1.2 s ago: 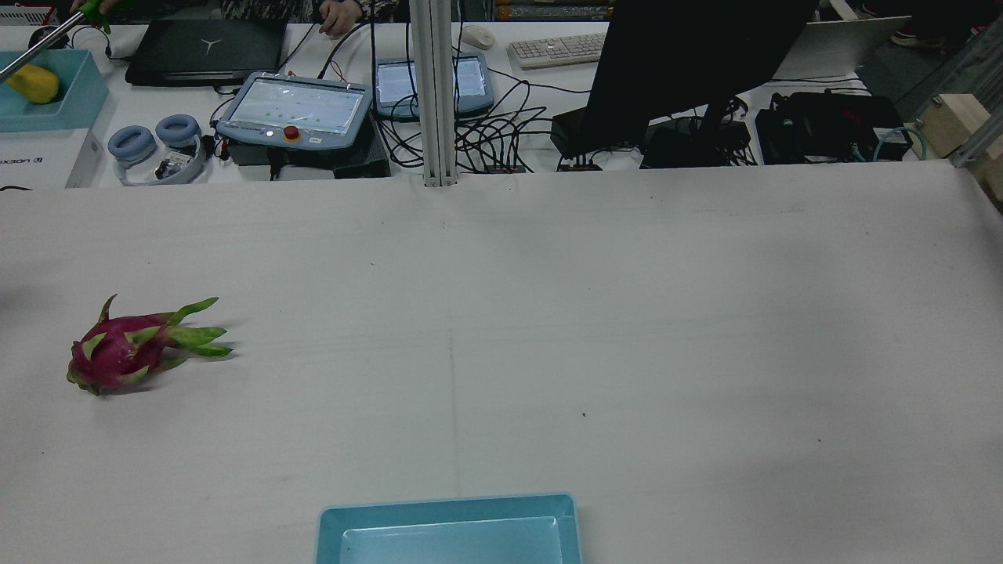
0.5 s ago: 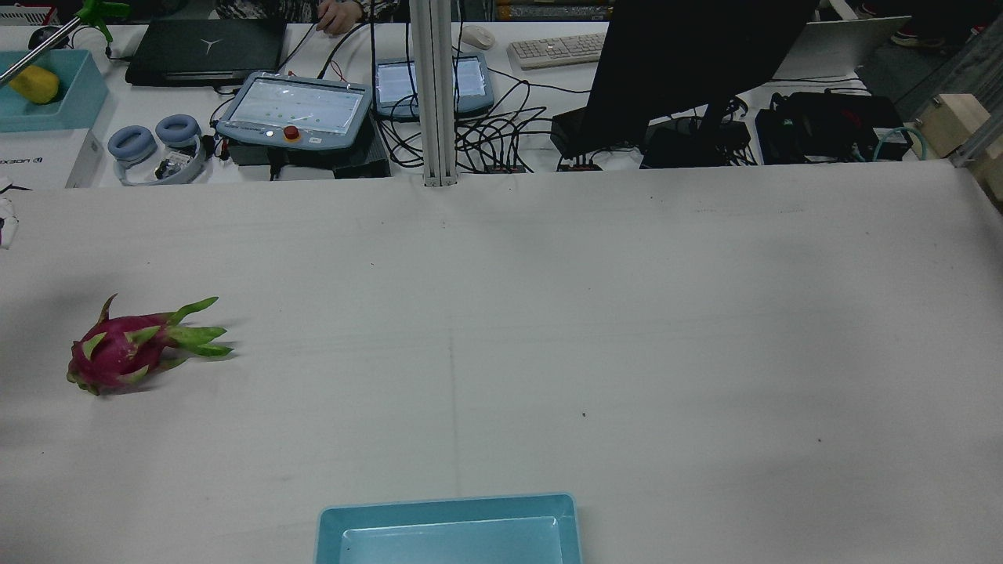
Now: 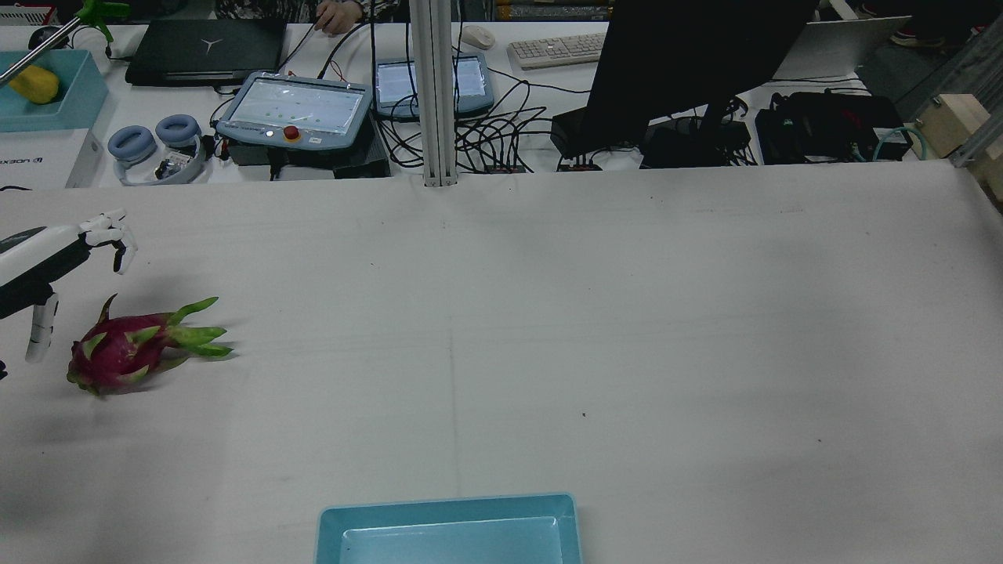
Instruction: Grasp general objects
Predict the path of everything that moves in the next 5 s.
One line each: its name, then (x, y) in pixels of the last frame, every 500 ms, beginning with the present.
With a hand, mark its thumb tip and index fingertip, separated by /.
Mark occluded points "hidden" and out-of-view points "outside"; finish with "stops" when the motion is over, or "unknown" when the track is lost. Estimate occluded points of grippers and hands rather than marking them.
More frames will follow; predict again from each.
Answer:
pink dragon fruit with green leaves: (136, 346) (136, 346) (136, 346) (136, 346) (136, 346) (136, 346) (137, 345) (140, 350) (142, 356) (191, 373) (267, 436)
white and black five-fingered robot hand: (35, 359)/(119, 273) (16, 373)/(87, 290) (5, 388)/(64, 307) (52, 411)/(116, 320) (75, 417)/(141, 324) (86, 415)/(154, 323) (89, 414)/(154, 325) (95, 420)/(158, 330) (92, 421)/(158, 335) (132, 434)/(195, 354) (192, 480)/(261, 413)

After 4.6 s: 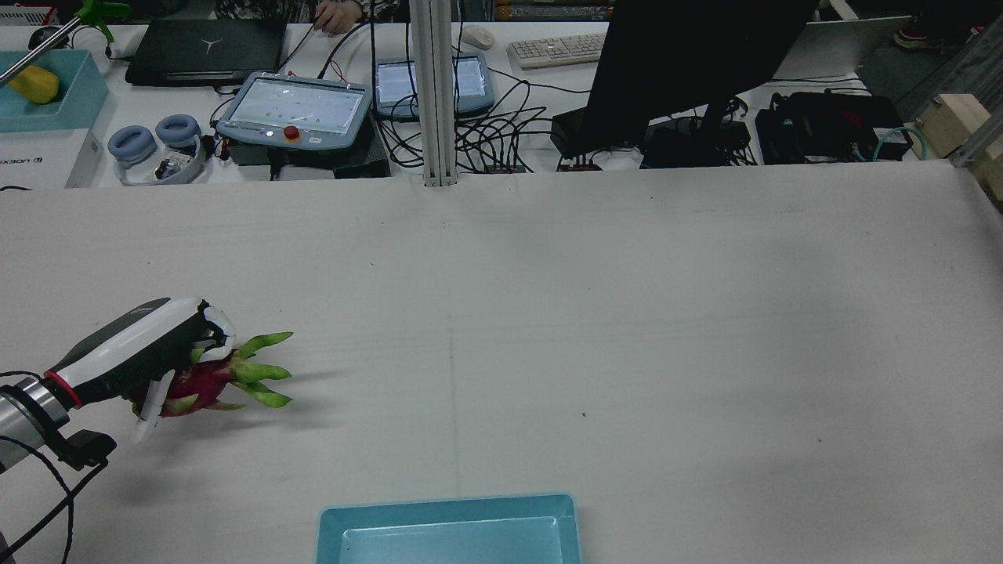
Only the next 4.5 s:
pink dragon fruit with green leaves: (202, 378) (281, 448) (351, 511) hidden hidden hidden (514, 561) stops
white and black five-fingered robot hand: (141, 437)/(204, 359) (203, 490)/(274, 425) (257, 536)/(335, 484) outside outside outside outside (250, 446)/(337, 372) (140, 329)/(202, 244) (36, 219)/(75, 124)

